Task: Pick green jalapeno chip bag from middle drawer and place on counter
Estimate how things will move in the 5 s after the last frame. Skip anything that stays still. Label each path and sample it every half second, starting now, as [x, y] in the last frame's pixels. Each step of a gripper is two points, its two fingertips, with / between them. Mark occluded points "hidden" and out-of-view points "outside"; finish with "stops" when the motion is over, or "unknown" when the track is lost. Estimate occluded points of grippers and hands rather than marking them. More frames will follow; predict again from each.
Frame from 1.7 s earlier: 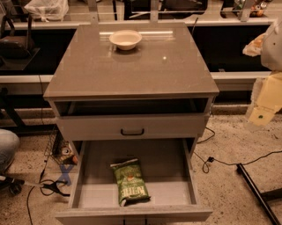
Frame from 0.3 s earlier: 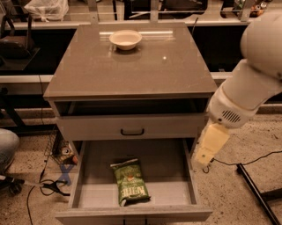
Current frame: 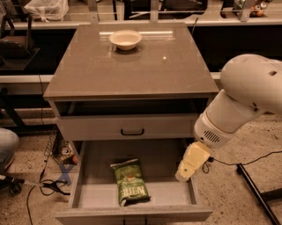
robot gripper with yellow fingers: [181, 180]/[179, 166] [175, 178]/[174, 165] [165, 177]/[165, 165] [152, 176]/[154, 166] [143, 176]/[145, 166] [133, 176]/[136, 166] [124, 175]/[128, 166] [118, 176]/[123, 167] [119, 178]/[124, 170] [121, 178]/[126, 171] [127, 174]/[129, 168]

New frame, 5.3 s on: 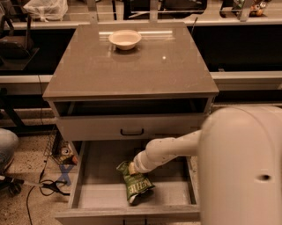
green jalapeno chip bag: [135, 181] [134, 180] [140, 179] [146, 178] [155, 169] [170, 158] [193, 150] [193, 144] [200, 123] [205, 92] [186, 61]
robot gripper with yellow fingers: [130, 172]/[132, 167] [130, 171]/[132, 165] [135, 170]/[138, 165] [142, 169]/[144, 164] [151, 160]/[156, 155] [166, 150]/[174, 145] [191, 144]/[201, 139] [192, 138]/[202, 133] [201, 119]/[212, 113] [205, 88]/[218, 82] [185, 57]/[198, 49]

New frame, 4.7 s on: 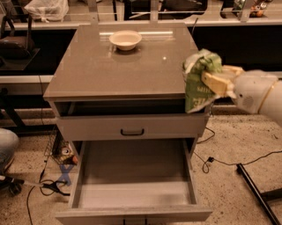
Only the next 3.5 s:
green jalapeno chip bag: [203, 80] [178, 52] [155, 41] [138, 41] [129, 46] [120, 50] [114, 57] [109, 63]
robot gripper with yellow fingers: [203, 76]/[216, 70] [176, 47]/[188, 38] [151, 34]/[163, 25] [133, 33]/[143, 25] [123, 37]/[132, 29] [113, 41]/[121, 33] [105, 48]/[114, 37] [96, 57]/[110, 38]

